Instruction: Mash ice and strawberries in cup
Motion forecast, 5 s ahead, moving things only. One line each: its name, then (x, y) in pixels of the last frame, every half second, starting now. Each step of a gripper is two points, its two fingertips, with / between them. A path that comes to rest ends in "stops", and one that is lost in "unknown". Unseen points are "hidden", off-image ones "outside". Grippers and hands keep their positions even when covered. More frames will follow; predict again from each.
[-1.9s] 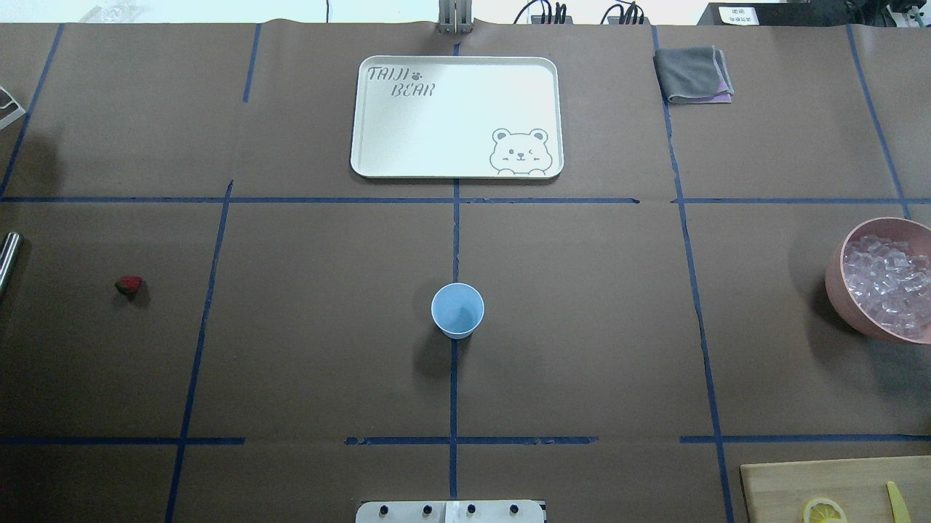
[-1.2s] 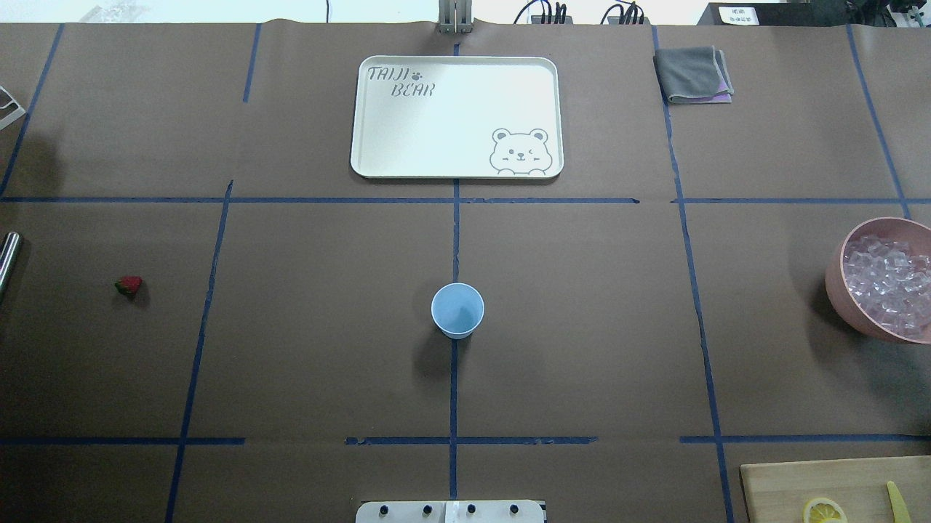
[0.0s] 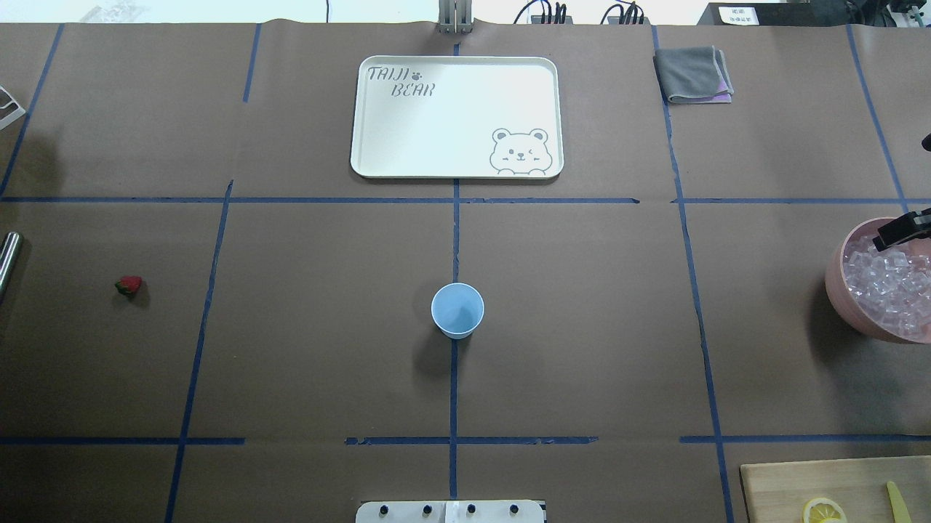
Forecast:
clear ice cube: (887, 269) (887, 269) (887, 269) (887, 269) (891, 243) (818, 223) (691, 213) (576, 205) hidden hidden hidden
robot's right gripper: (878, 245)/(927, 234) (881, 257)/(925, 247) (879, 266)/(919, 257) (880, 268)/(911, 260) (885, 250)/(899, 246) (870, 176)/(886, 172) (694, 163)/(711, 161) (555, 210)/(572, 207) (469, 268)/(486, 267) (452, 299)/(468, 298) (446, 310)/(470, 309)

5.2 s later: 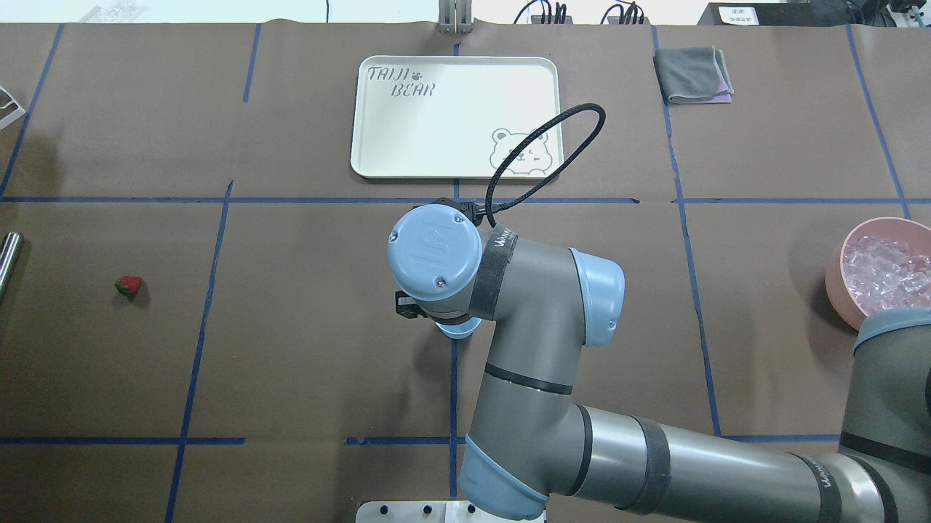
clear ice cube: (876, 295) (876, 295) hidden hidden hidden (876, 295) (876, 295) (876, 295) (876, 295) (876, 295) (868, 271)
robot's right gripper: (437, 311)/(478, 308) (449, 274)/(510, 270) (600, 226)/(661, 213) (757, 215)/(810, 194) (854, 246)/(898, 217) (872, 265)/(909, 238) (878, 276)/(910, 253) (870, 287)/(900, 266) (868, 296)/(895, 276) (874, 294)/(889, 283) (873, 277)/(885, 269)

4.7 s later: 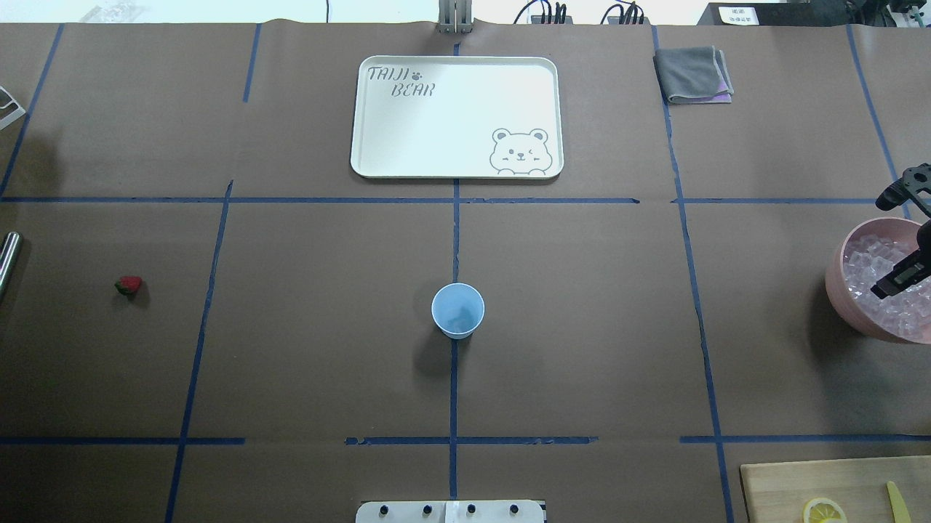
clear ice cube: (876, 295) (864, 257) (829, 219) (673, 188) (574, 229) (476, 271) (457, 297) (460, 308) stops
robot's right gripper: (876, 292)/(887, 284) (869, 256)/(882, 250) (779, 190)/(796, 188) (648, 189)/(665, 187) (520, 229)/(538, 229) (441, 275)/(459, 276) (446, 294)/(463, 295) (439, 298)/(477, 301) (445, 273)/(505, 277) (578, 225)/(638, 219) (729, 220)/(785, 204)

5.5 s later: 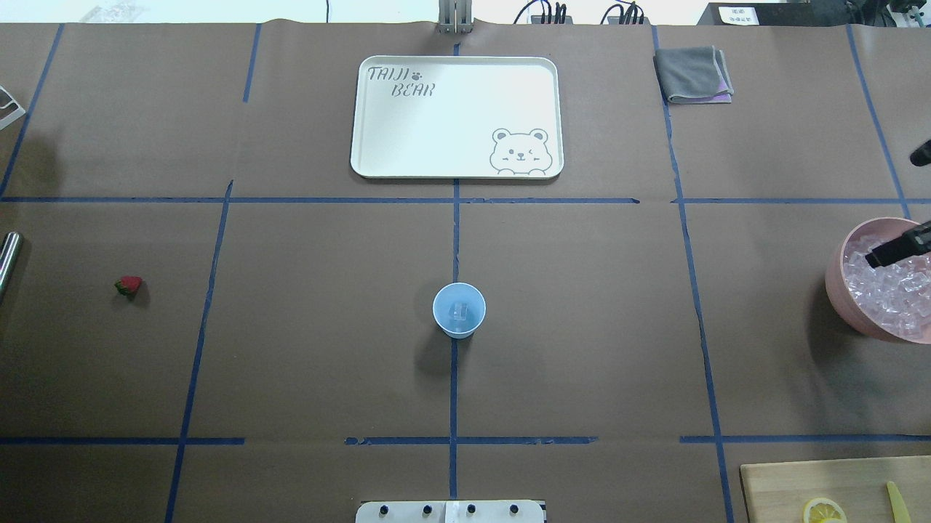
clear ice cube: (906, 292) (906, 292) (906, 292) (906, 292) (904, 285) (880, 244) (762, 209) (595, 235) hidden hidden hidden
robot's right gripper: (868, 260)/(920, 239) (899, 284)/outside (901, 284)/outside (907, 289)/outside (908, 282)/(921, 276) (885, 243)/(899, 237) (758, 208)/(775, 205) (577, 240)/(594, 239) (475, 269)/(493, 270) (455, 295)/(472, 296) (441, 301)/(479, 303)

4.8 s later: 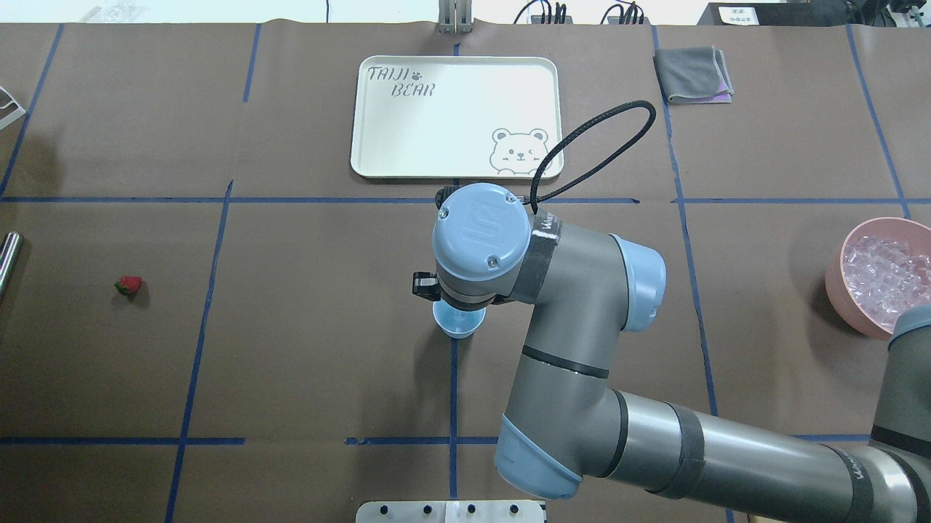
robot's left gripper: outside outside outside outside outside outside outside outside (11, 227)/(64, 235) (79, 264)/(130, 270) (98, 278)/(149, 284)
robot's right gripper: (448, 300)/(474, 302) (439, 284)/(499, 287) (543, 196)/(604, 195) (716, 142)/(773, 129) (928, 169)/outside outside outside stops

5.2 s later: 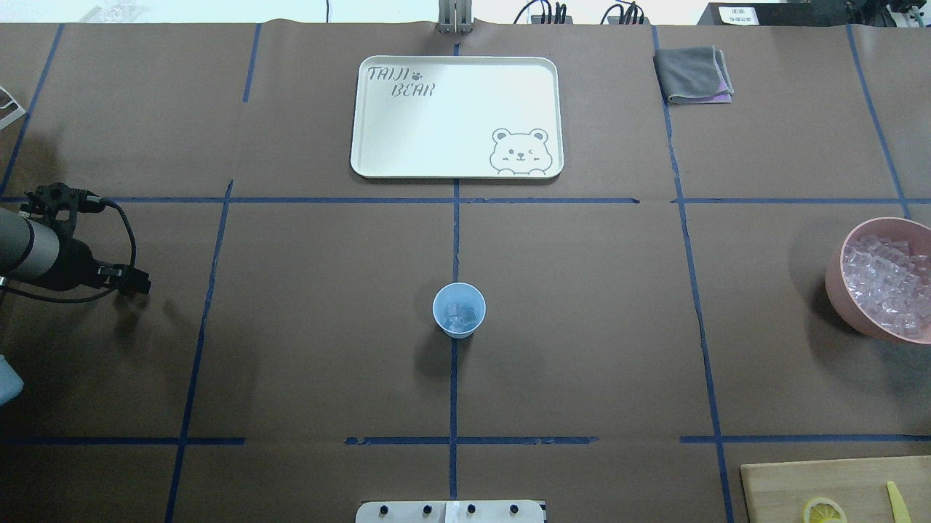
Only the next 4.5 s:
red strawberry: (130, 286) (133, 283) (153, 267) (196, 241) hidden hidden hidden hidden hidden (448, 314)
robot's left gripper: (104, 282)/(151, 287) (124, 285)/(141, 288) (142, 269)/(159, 272) (182, 241)/(203, 243) (279, 278)/(302, 279) (379, 297)/(401, 295) (445, 300)/(466, 297) (450, 306)/(472, 302) (417, 306)/(478, 299) (286, 254)/(347, 259)

